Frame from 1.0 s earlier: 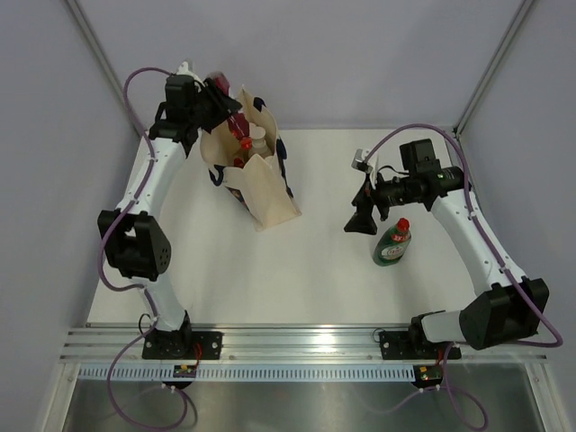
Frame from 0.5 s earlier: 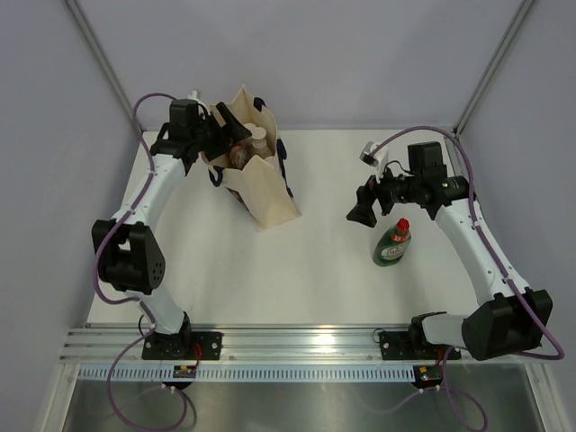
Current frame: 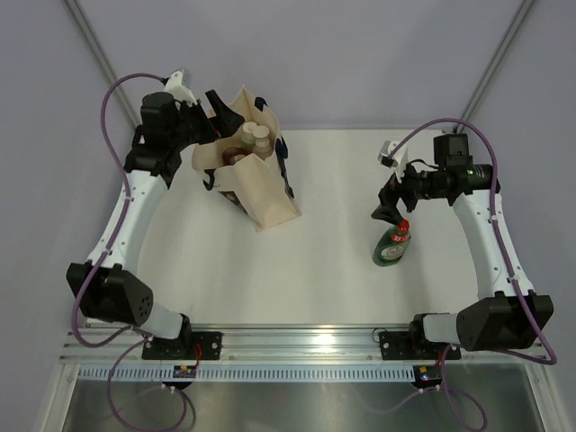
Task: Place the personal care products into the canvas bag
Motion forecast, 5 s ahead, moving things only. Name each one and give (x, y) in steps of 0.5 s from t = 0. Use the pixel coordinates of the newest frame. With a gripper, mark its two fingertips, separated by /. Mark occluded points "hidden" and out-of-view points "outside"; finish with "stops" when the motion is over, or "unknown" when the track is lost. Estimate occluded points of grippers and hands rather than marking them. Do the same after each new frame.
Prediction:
green Fairy bottle with red cap: (392, 244) (390, 243) (388, 240) (385, 236) (376, 210) (317, 178) (263, 110) (244, 138) (242, 151) (204, 181) (204, 181)
robot's left gripper: (217, 125)/(242, 118) (222, 178)/(246, 186) (282, 210)/(301, 229) (297, 213)/(317, 233) (313, 215)/(333, 236) (245, 178)/(277, 199) (205, 186)/(241, 197) (192, 198)/(229, 203) (187, 208)/(223, 213) (197, 209)/(233, 214) (170, 191)/(206, 180)
robot's right gripper: (373, 214)/(384, 188) (404, 232)/(402, 199) (400, 243)/(395, 213) (387, 237)/(386, 227) (377, 209)/(379, 199) (313, 171)/(317, 167) (259, 94)/(263, 97) (235, 137)/(245, 133) (249, 153)/(265, 133) (258, 130)/(277, 107) (289, 146)/(312, 131)

